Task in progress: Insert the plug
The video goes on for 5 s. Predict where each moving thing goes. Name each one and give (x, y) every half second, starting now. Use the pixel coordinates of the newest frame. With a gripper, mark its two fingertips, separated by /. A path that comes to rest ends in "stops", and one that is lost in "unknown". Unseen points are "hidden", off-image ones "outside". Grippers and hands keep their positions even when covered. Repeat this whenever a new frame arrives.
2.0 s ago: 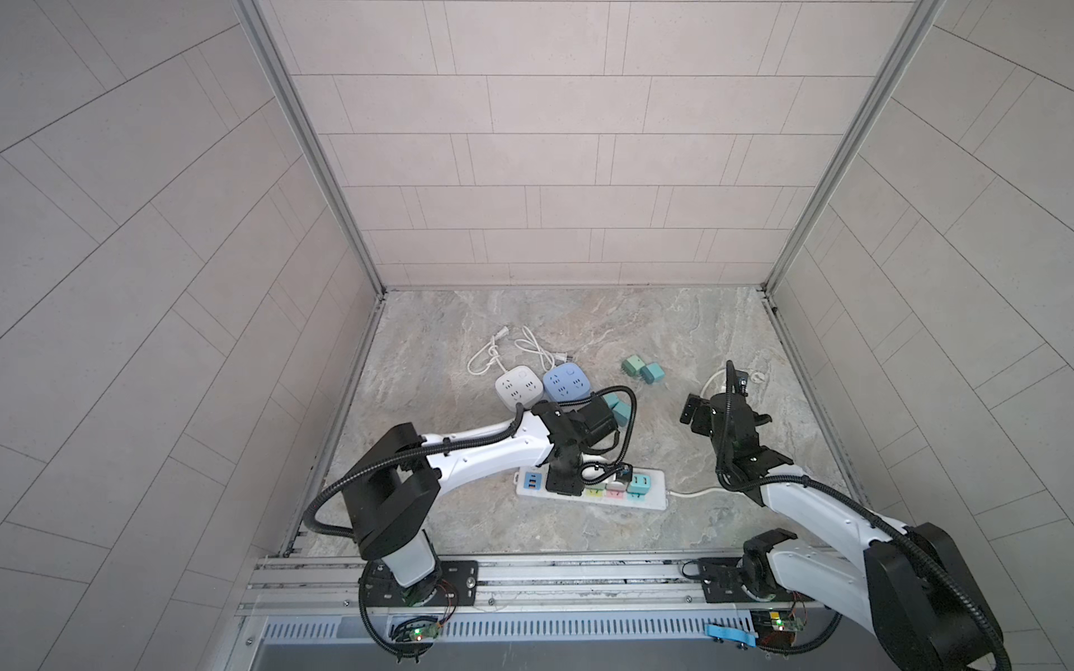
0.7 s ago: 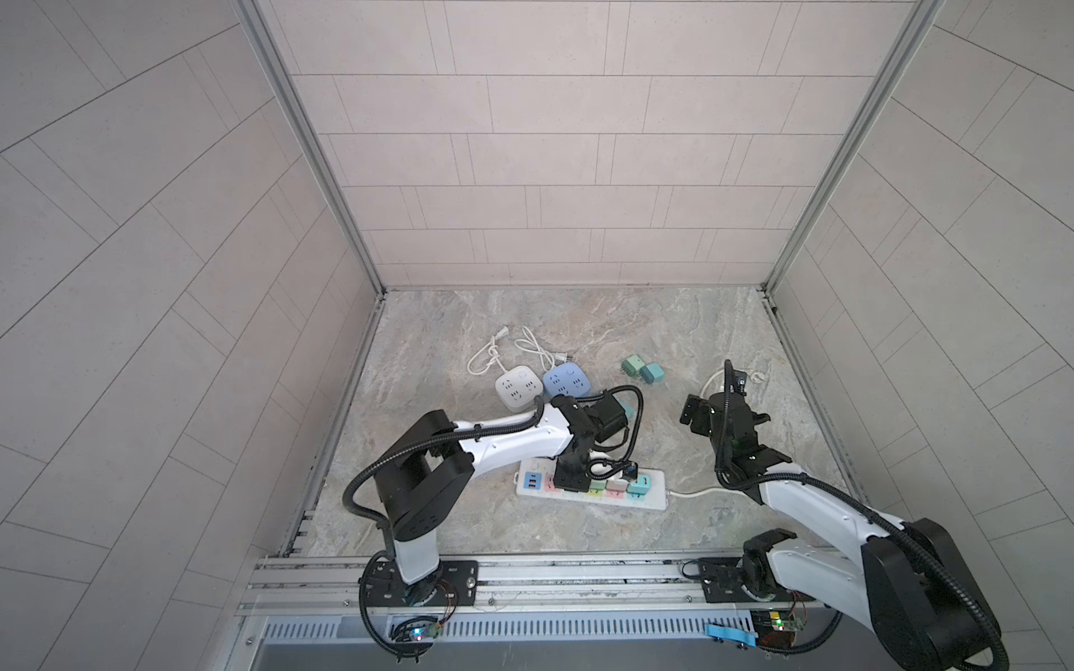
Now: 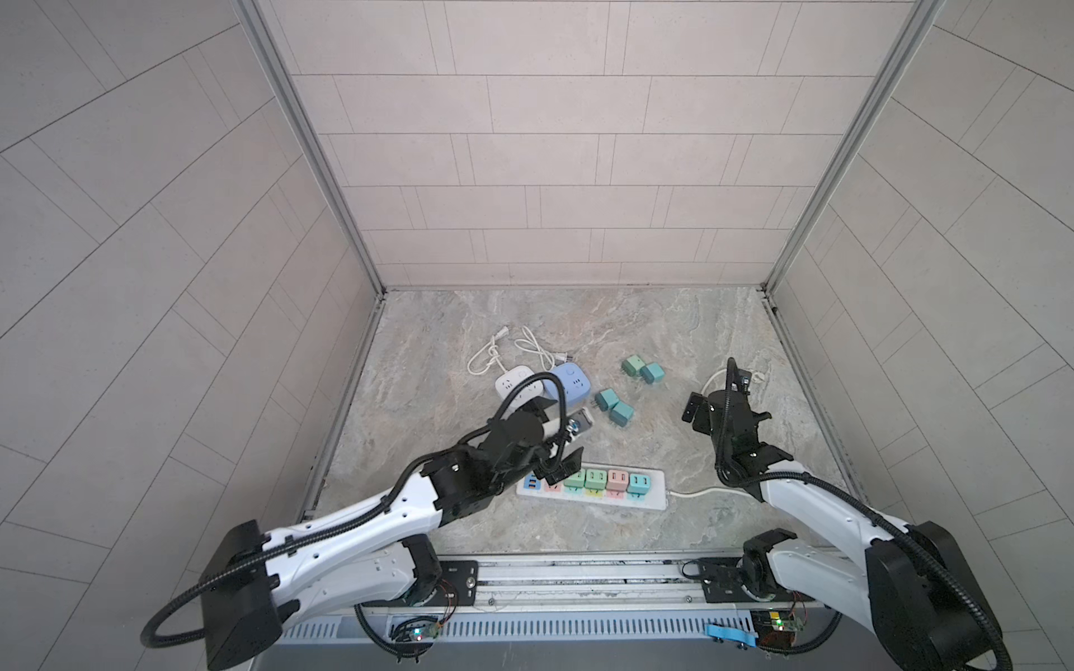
teal plug cube: (621, 413) (621, 413) (621, 413) (621, 413) (621, 413) (621, 413) hidden hidden hidden (660, 386) (648, 402)
left gripper: (581, 450)/(547, 429) (550, 393)/(503, 388) (525, 403)/(477, 401) (542, 406)/(495, 398) (542, 406)/(496, 398) (544, 407)/(498, 399) (546, 411)/(502, 401) (548, 414)/(505, 402) (557, 417)/(514, 403) (569, 419)/(527, 403) (573, 421)/(533, 403)
right gripper: (685, 413)/(723, 423) (706, 408)/(748, 423) (698, 416)/(740, 426) (663, 396)/(703, 403) (615, 400)/(652, 400) (607, 413)/(641, 408) (613, 418)/(633, 411) (613, 418)/(633, 411) (618, 418)/(638, 412) (647, 394)/(667, 389) (640, 410)/(658, 396)

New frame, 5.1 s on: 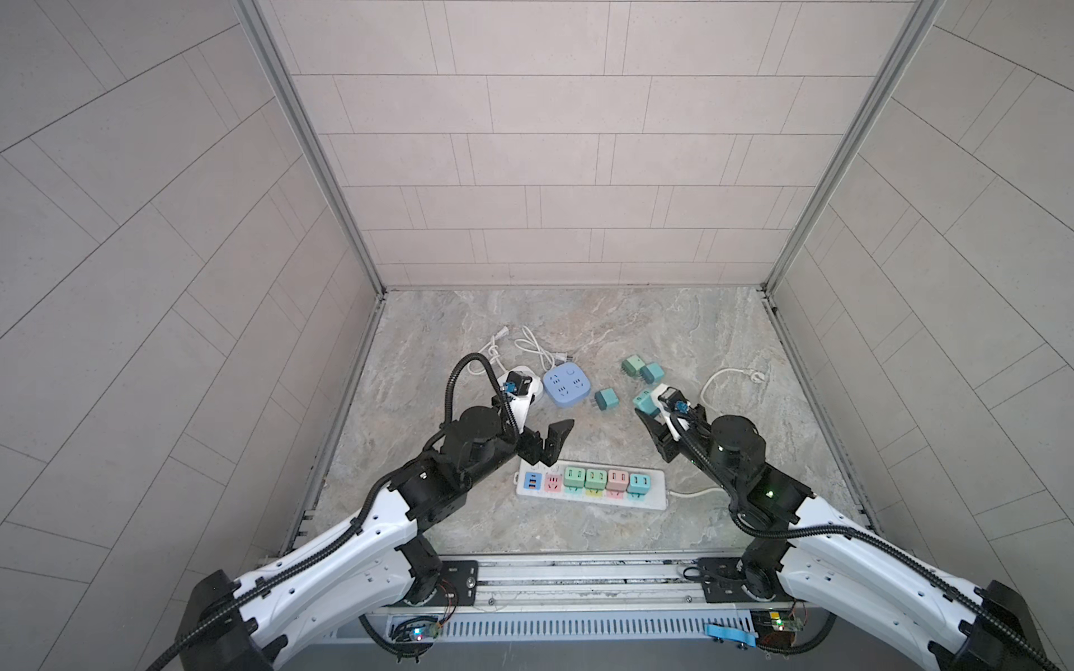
teal plug cube: (646, 404) (620, 449) (611, 455) (599, 448) (597, 443) (597, 441) (576, 421) hidden hidden hidden hidden
left gripper: (574, 421)/(534, 403) (599, 450)/(573, 422) (606, 460)/(586, 429) (606, 460)/(589, 433) (602, 453)/(589, 434) (601, 453)/(589, 434) (582, 429)/(569, 413) (561, 470)/(554, 453) (541, 493)/(542, 475) (546, 496)/(548, 477) (550, 493)/(552, 474)
right gripper: (638, 413)/(656, 398) (621, 462)/(618, 435) (616, 468)/(609, 440) (604, 461)/(596, 436) (602, 458)/(594, 429) (599, 461)/(594, 428) (599, 455)/(621, 404) (660, 396)/(700, 382) (696, 395)/(740, 400) (696, 399)/(739, 406) (693, 403)/(737, 411)

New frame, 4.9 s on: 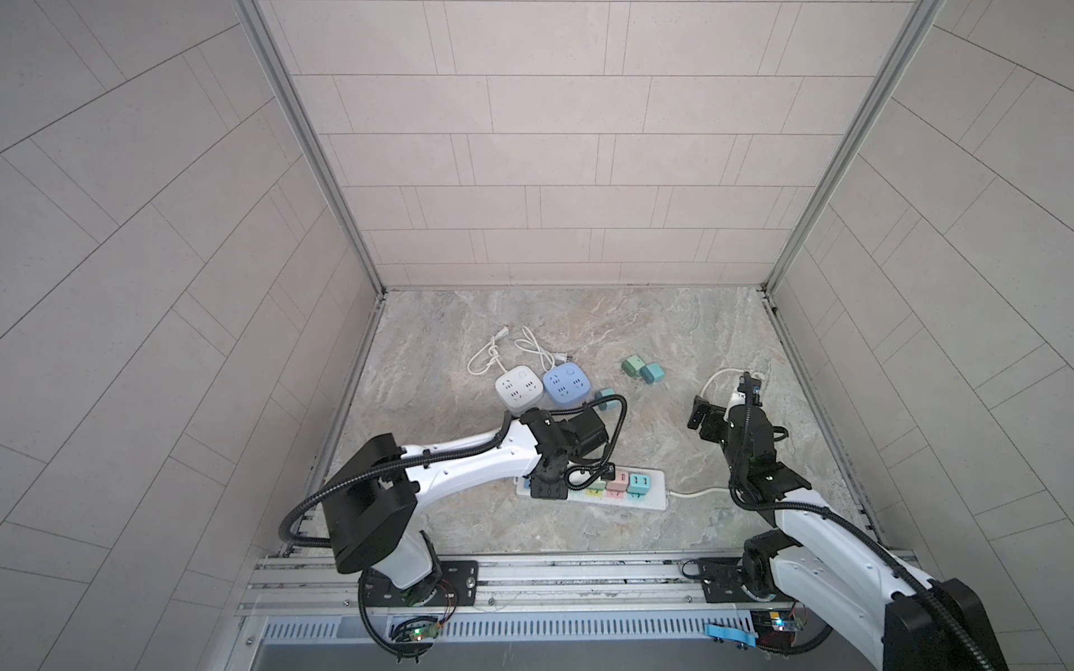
left gripper: (550, 493)/(552, 475) (550, 490)/(553, 472) (550, 488)/(554, 470) (551, 486)/(555, 468) (552, 485)/(555, 466) (553, 485)/(549, 458) (539, 445)/(508, 428) (523, 417)/(476, 413) stops
right gripper: (693, 403)/(737, 411) (693, 403)/(737, 411) (693, 402)/(737, 410) (692, 401)/(736, 409) (691, 401)/(735, 409) (691, 401)/(735, 409) (693, 402)/(736, 411) (694, 403)/(735, 414) (672, 397)/(712, 405) (609, 381)/(649, 382) (596, 391)/(631, 389)

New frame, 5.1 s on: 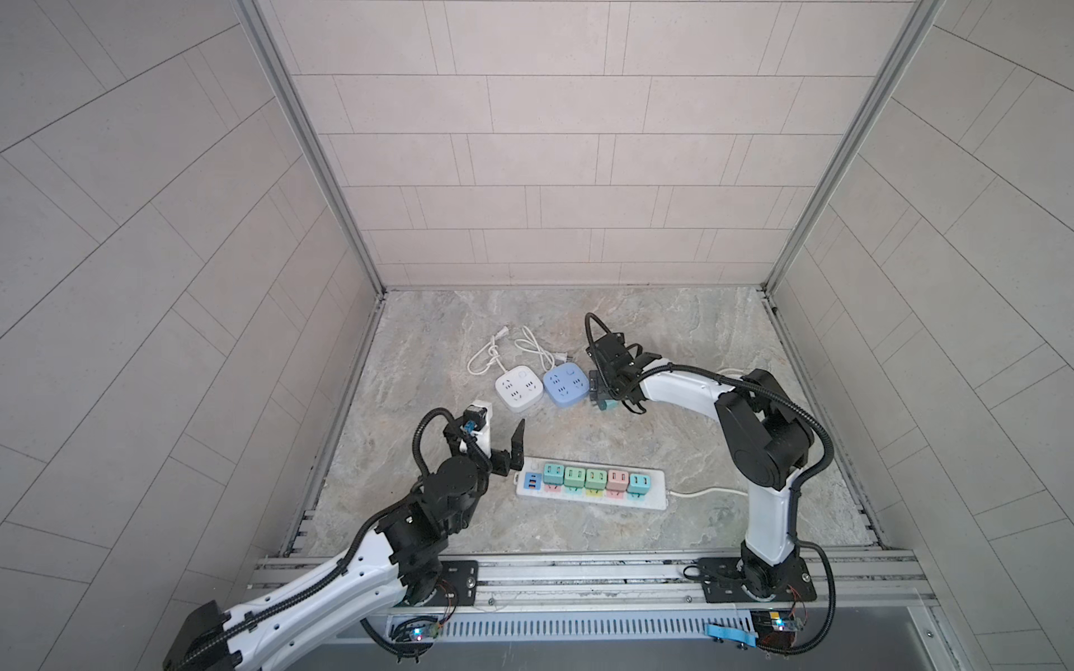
teal plug cube: (606, 399) (606, 399) hidden hidden hidden (663, 379) (643, 402) (628, 415) (616, 424) (604, 433) (601, 433)
left gripper: (524, 419)/(477, 414) (525, 419)/(478, 414) (527, 419)/(480, 414) (528, 419)/(481, 414) (523, 412)/(472, 409) (549, 415)/(502, 399) (579, 432)/(543, 407) (589, 436)/(559, 411) (596, 441)/(573, 414) (602, 444)/(586, 418) (601, 443)/(589, 423)
right gripper: (592, 394)/(626, 391) (596, 403)/(619, 398) (597, 403)/(618, 398) (601, 406)/(621, 401) (618, 399)/(638, 396) (647, 384)/(670, 378) (634, 409)/(653, 396) (622, 424)/(633, 407) (612, 436)/(615, 413) (602, 446)/(597, 419) (601, 446)/(594, 419)

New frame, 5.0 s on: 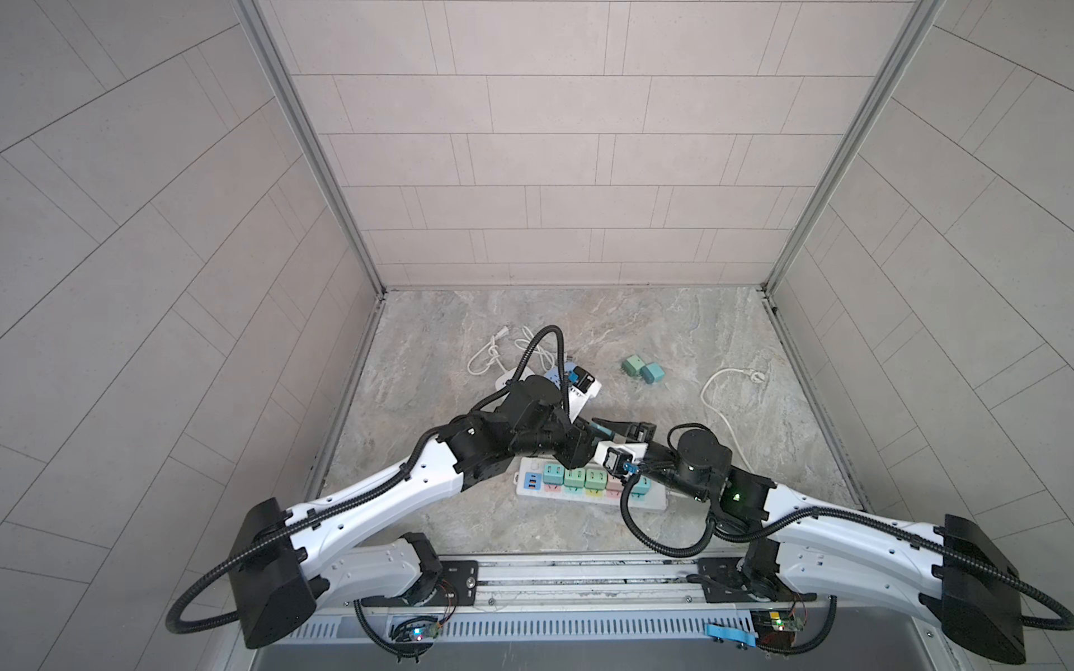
teal plug cube: (601, 433) (599, 433) (584, 420) (570, 408) (562, 399) hidden hidden hidden hidden hidden hidden
left gripper: (601, 443)/(589, 423) (601, 443)/(591, 424) (586, 431)/(576, 413) (571, 419)/(561, 401) (564, 407)/(552, 389) (566, 397)/(554, 380) (579, 386)/(567, 371) stops
right gripper: (601, 446)/(594, 419) (597, 450)/(592, 419) (621, 427)/(634, 401) (645, 403)/(676, 383) (665, 392)/(707, 384) (671, 393)/(713, 393) (670, 394)/(712, 394) (666, 395)/(708, 395) stops

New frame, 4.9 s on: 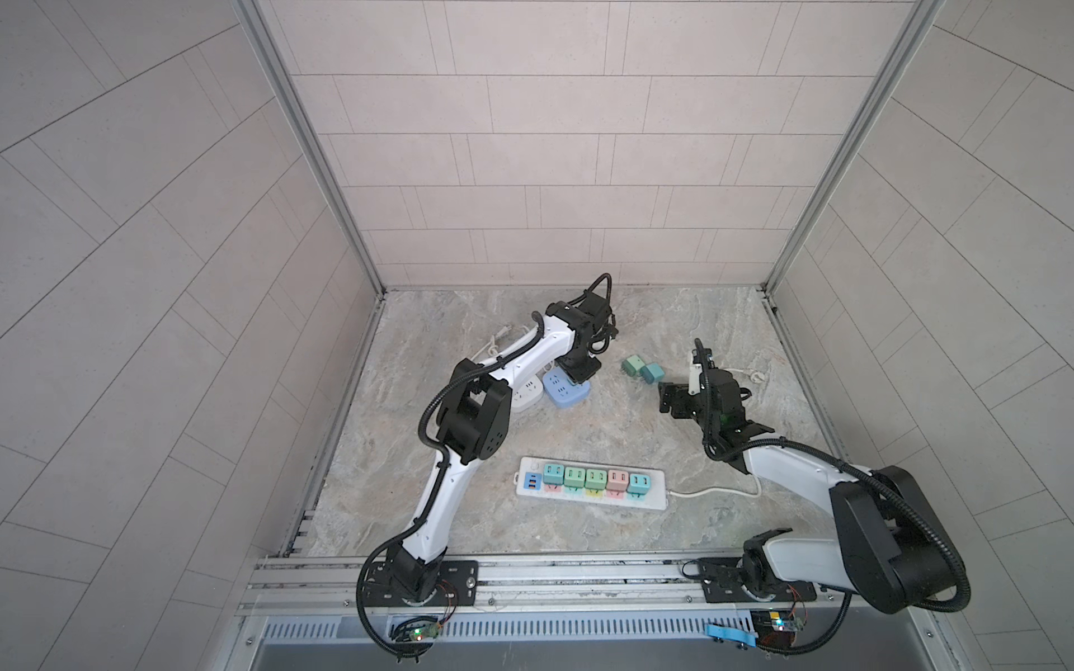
blue square power socket: (567, 384) (567, 384) (567, 384) (574, 391) (596, 414) stops
left gripper: (586, 381)/(572, 367) (586, 381)/(572, 367) (586, 381)/(572, 367) (592, 388)/(579, 373) (615, 411)/(601, 396) (612, 408)/(595, 383) (541, 446)/(513, 427) (517, 439)/(479, 431) (519, 441)/(482, 434) stops
right gripper: (660, 396)/(701, 396) (660, 396)/(701, 396) (658, 397)/(700, 397) (658, 398)/(700, 398) (671, 392)/(712, 396) (676, 392)/(716, 397) (675, 390)/(715, 395) (665, 369)/(704, 377) (649, 364)/(684, 370) (640, 367)/(670, 371) (642, 377)/(665, 377)

